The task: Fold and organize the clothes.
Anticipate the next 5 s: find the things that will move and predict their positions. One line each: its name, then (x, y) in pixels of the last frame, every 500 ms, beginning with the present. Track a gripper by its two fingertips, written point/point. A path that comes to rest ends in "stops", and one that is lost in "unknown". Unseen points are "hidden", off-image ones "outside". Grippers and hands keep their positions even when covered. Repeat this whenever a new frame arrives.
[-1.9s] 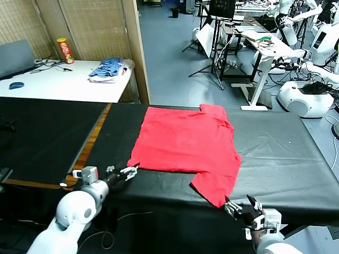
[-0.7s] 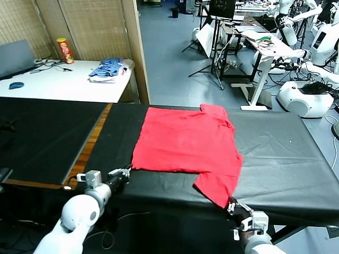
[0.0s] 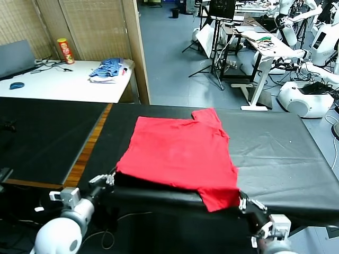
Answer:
red t-shirt: (183, 157) (179, 147) (178, 143) (178, 142) (179, 142) (179, 142) (175, 148) (174, 162) stops
robot's left gripper: (116, 163)/(118, 163) (119, 150)/(120, 150) (118, 144)/(119, 144) (111, 147)/(128, 148) (114, 159)/(131, 158) (123, 160)/(125, 160) (116, 169)/(118, 169) (113, 180)/(115, 181) (101, 179)/(120, 184) (106, 138)/(125, 139) (119, 129)/(135, 129)
robot's right gripper: (234, 166)/(232, 166) (222, 142)/(220, 143) (217, 144)/(214, 144) (232, 157)/(214, 160) (232, 167)/(217, 169) (226, 170)/(225, 170) (232, 180)/(230, 181) (229, 195)/(226, 195) (247, 175)/(225, 178) (239, 129)/(220, 130) (230, 123)/(213, 124)

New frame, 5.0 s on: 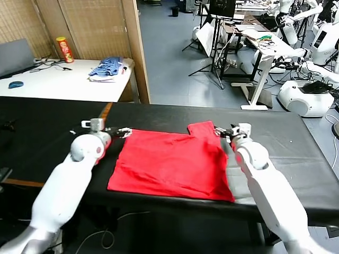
red t-shirt: (173, 164) (173, 164) (173, 164) (172, 165) (172, 167) (172, 170) (171, 174) stops
robot's left gripper: (119, 129)/(135, 129) (129, 130)/(140, 129) (134, 131)/(136, 131) (128, 126)/(129, 126) (118, 132)/(119, 132) (111, 146)/(113, 147) (111, 165)/(113, 165) (104, 161)/(120, 164) (112, 152)/(129, 152) (124, 153)/(130, 153) (122, 147)/(125, 147)
robot's right gripper: (230, 123)/(213, 124) (219, 127)/(207, 127) (212, 127)/(211, 127) (218, 122)/(216, 122) (226, 137)/(225, 137) (226, 153)/(225, 153) (225, 166)/(223, 167) (241, 156)/(221, 157) (229, 152)/(212, 152) (220, 153)/(212, 153) (218, 154)/(212, 154)

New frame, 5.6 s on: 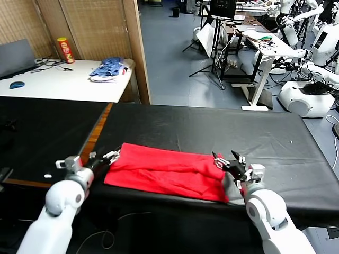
red t-shirt: (167, 173) (167, 173) (154, 170) (135, 165) (148, 165) (150, 167) (149, 169) (149, 169) (149, 169) (150, 169) (135, 164)
robot's left gripper: (105, 149)/(123, 148) (114, 168)/(125, 167) (105, 160)/(107, 160) (93, 149)/(95, 150) (153, 153)/(155, 154) (160, 160)/(162, 160) (156, 153)/(174, 152) (115, 153)/(134, 154) (116, 161)/(130, 155) (125, 164)/(133, 160) (119, 160)/(121, 159)
robot's right gripper: (231, 150)/(212, 151) (231, 150)/(211, 152) (231, 151)/(211, 152) (232, 153)/(211, 155) (237, 158)/(216, 159) (232, 157)/(212, 159) (209, 155)/(190, 160) (186, 155)/(169, 164) (180, 145)/(161, 149) (193, 139)/(173, 142) (209, 144)/(189, 146)

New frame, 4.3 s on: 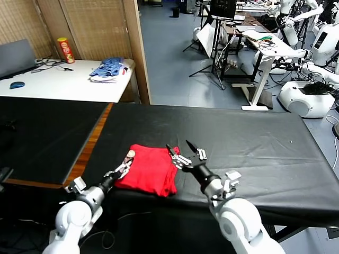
red t-shirt: (149, 169) (150, 168) (114, 157) (102, 152) (120, 158) (122, 160) (121, 160) (137, 159) (157, 158) (163, 158) (163, 158)
robot's left gripper: (122, 166)/(134, 159) (127, 161)/(129, 161) (92, 148)/(94, 148) (90, 137)/(92, 138) (146, 156)/(157, 157) (130, 142)/(151, 144) (115, 144)/(137, 146) (105, 147)/(127, 148) (106, 148)/(128, 148) (103, 155)/(125, 156) (100, 183)/(123, 183)
robot's right gripper: (187, 140)/(167, 144) (199, 139)/(179, 142) (216, 148)/(195, 150) (215, 152)/(195, 154) (216, 156)/(197, 158) (179, 164)/(161, 166) (150, 166)/(136, 168) (147, 165)/(145, 165) (191, 156)/(187, 157) (224, 147)/(203, 153) (236, 178)/(212, 184)

